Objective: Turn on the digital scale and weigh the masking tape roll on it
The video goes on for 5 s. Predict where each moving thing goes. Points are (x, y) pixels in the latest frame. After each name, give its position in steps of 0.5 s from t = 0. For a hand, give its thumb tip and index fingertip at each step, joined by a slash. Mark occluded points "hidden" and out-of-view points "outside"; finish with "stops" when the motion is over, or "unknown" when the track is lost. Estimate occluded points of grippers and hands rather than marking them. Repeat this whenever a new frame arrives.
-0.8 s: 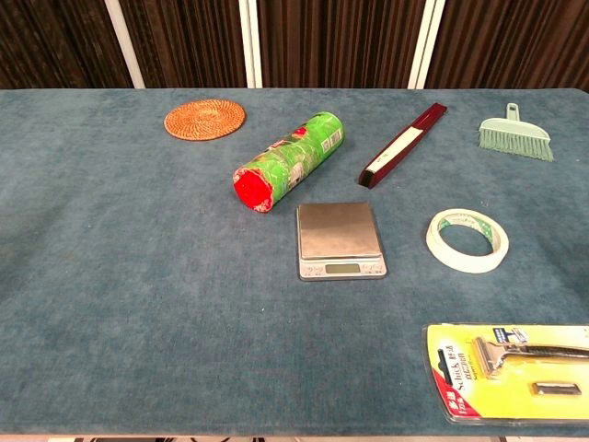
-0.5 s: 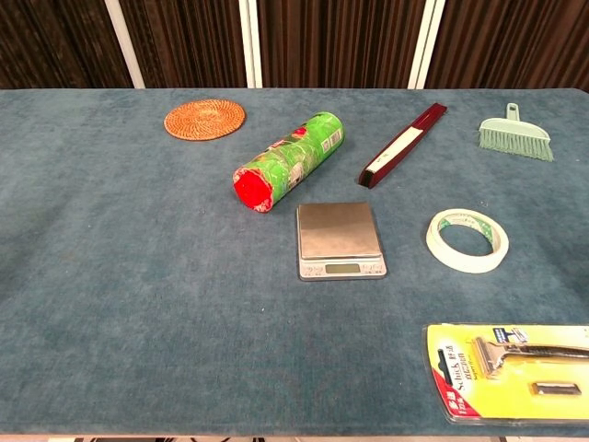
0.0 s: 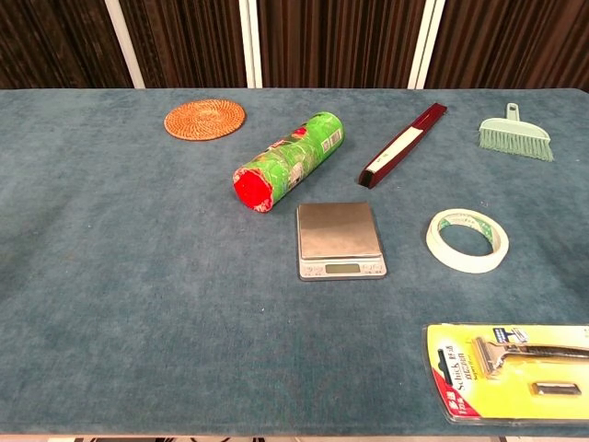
silver and black robot hand: outside outside outside (476, 217)/(400, 141) (418, 244)/(323, 183) (415, 284)/(319, 229) (407, 302)/(311, 250) (404, 313)/(307, 262) (404, 314)/(309, 265) (401, 316)/(308, 267) (396, 317)/(305, 269)

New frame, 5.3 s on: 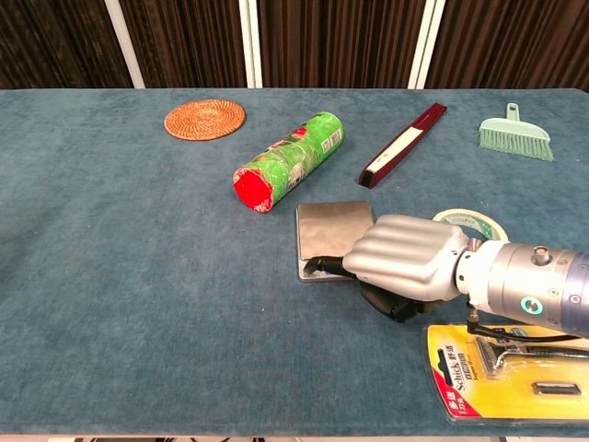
white masking tape roll: (467, 240) (467, 240) (467, 240) (467, 240) (467, 240) (467, 240) (454, 231) (408, 208) (349, 203) (338, 213) (341, 220)
silver and black robot hand: (396, 317)/(306, 270) (395, 297)/(312, 253) (413, 269)/(342, 217) (444, 251)/(382, 188) (468, 264)/(408, 204) (475, 270)/(416, 213) (460, 259)/(406, 206) (415, 236)/(367, 192) (356, 231)/(310, 188) (341, 240)/(291, 190) (344, 243)/(288, 181)

